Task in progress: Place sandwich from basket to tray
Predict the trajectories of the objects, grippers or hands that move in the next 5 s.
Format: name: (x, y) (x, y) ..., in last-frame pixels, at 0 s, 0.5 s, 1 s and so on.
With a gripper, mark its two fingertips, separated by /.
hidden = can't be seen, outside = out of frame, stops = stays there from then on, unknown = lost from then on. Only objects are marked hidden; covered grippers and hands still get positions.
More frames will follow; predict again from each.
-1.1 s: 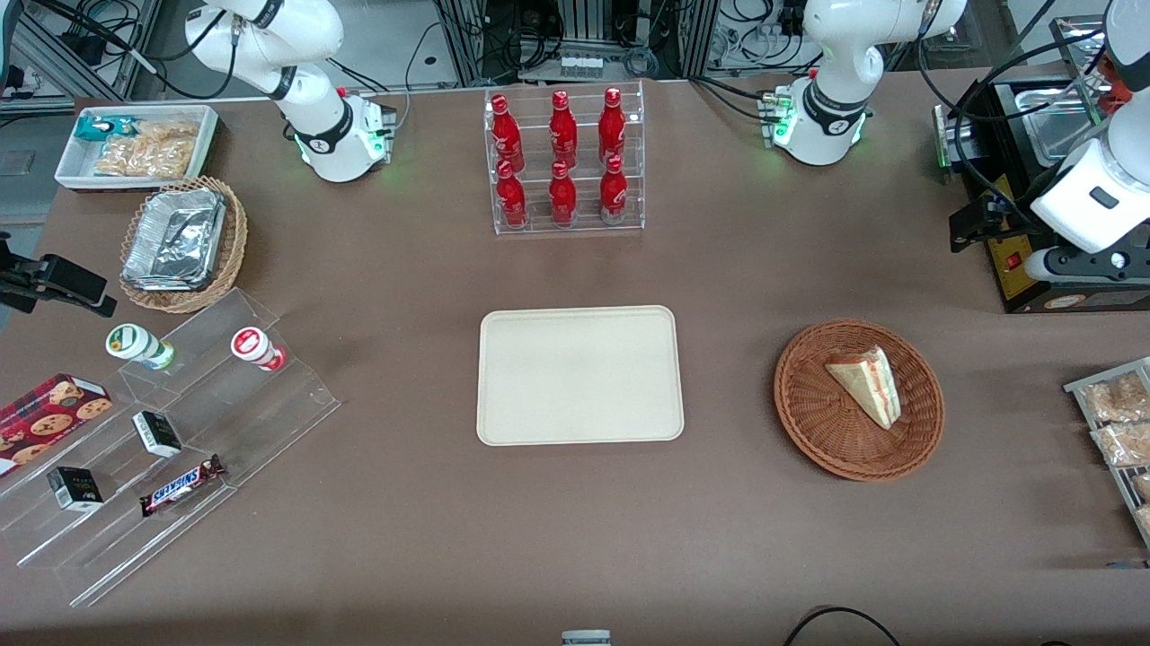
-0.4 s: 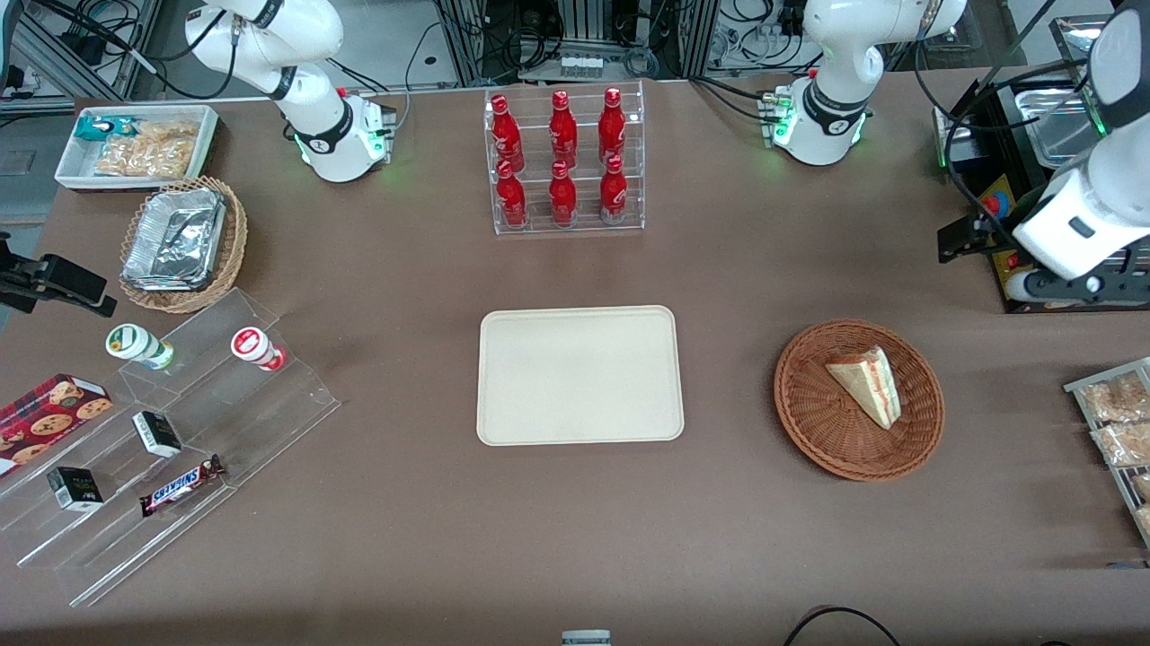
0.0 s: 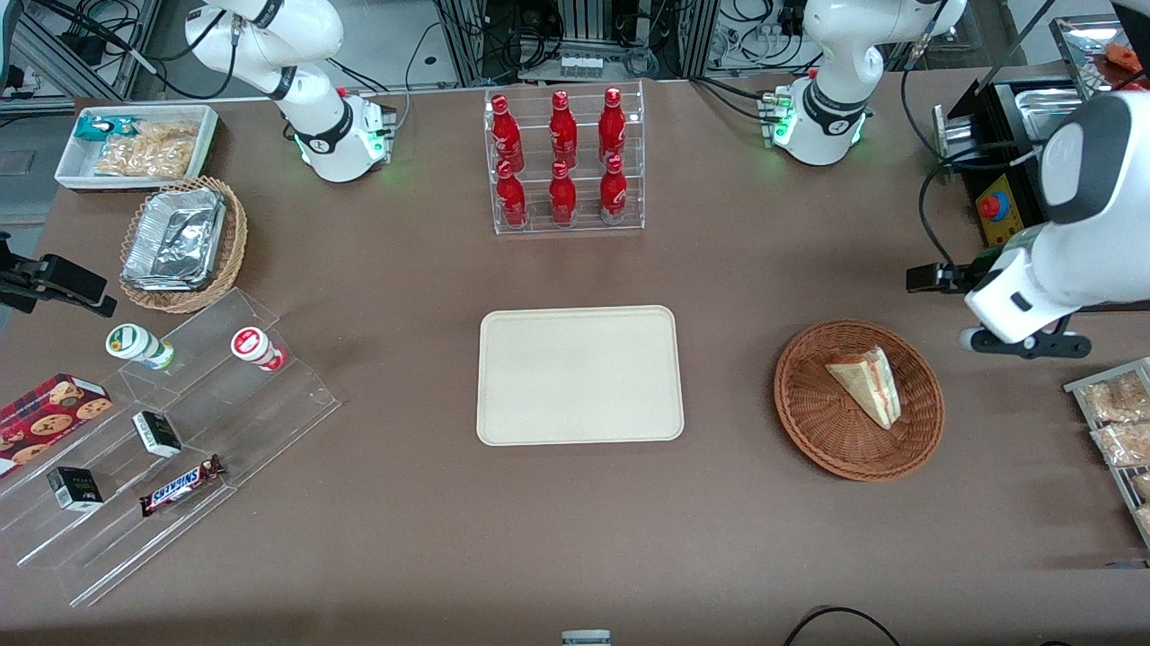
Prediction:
wrapped triangular sandwich: (868, 384) (868, 384) (868, 384) (868, 384) (868, 384) (867, 386) (855, 391) (811, 392) (732, 402) (658, 401) (604, 395)
gripper: (911, 288)/(975, 291) (883, 332)/(943, 333) (866, 361)/(919, 348) (851, 374)/(892, 350) (846, 376)/(882, 350) (844, 382)/(872, 361) (851, 376)/(860, 371) (817, 365)/(826, 362) (727, 378)/(735, 377) (653, 375)/(661, 375) (599, 375)/(608, 375)

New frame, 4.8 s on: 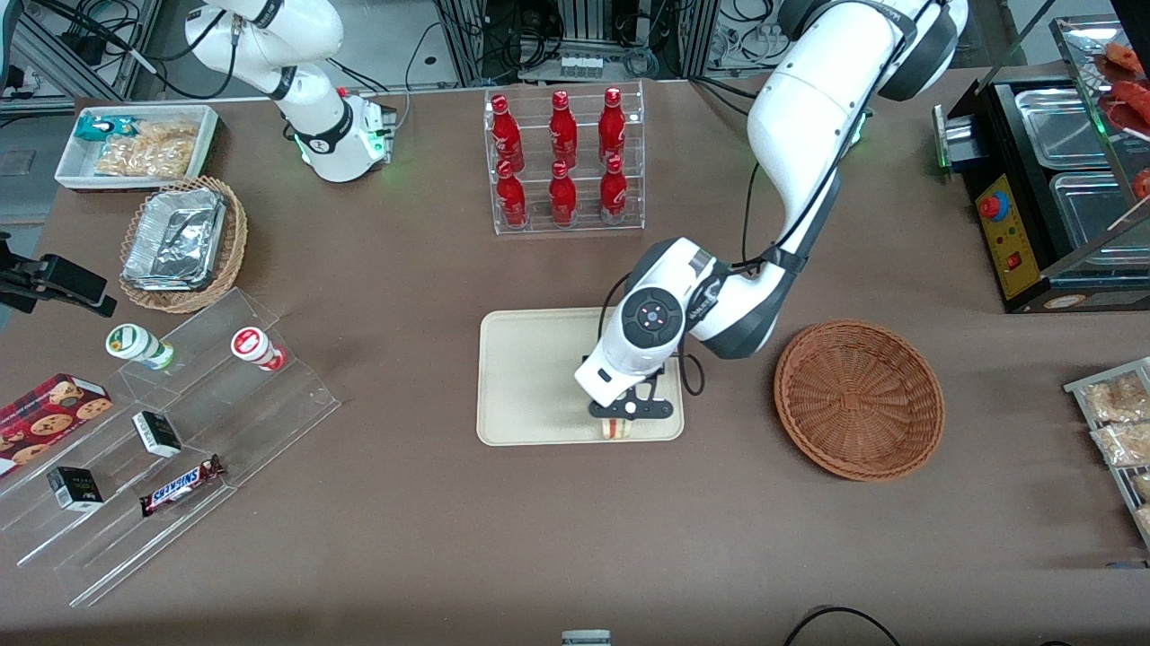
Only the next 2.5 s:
wrapped triangular sandwich: (615, 398) (582, 387) (576, 379) stops
gripper: (613, 377)/(621, 377) (578, 364)/(586, 364) (572, 354)/(579, 354) (560, 358)/(592, 357) (598, 344)/(654, 340) (699, 356)/(757, 341)

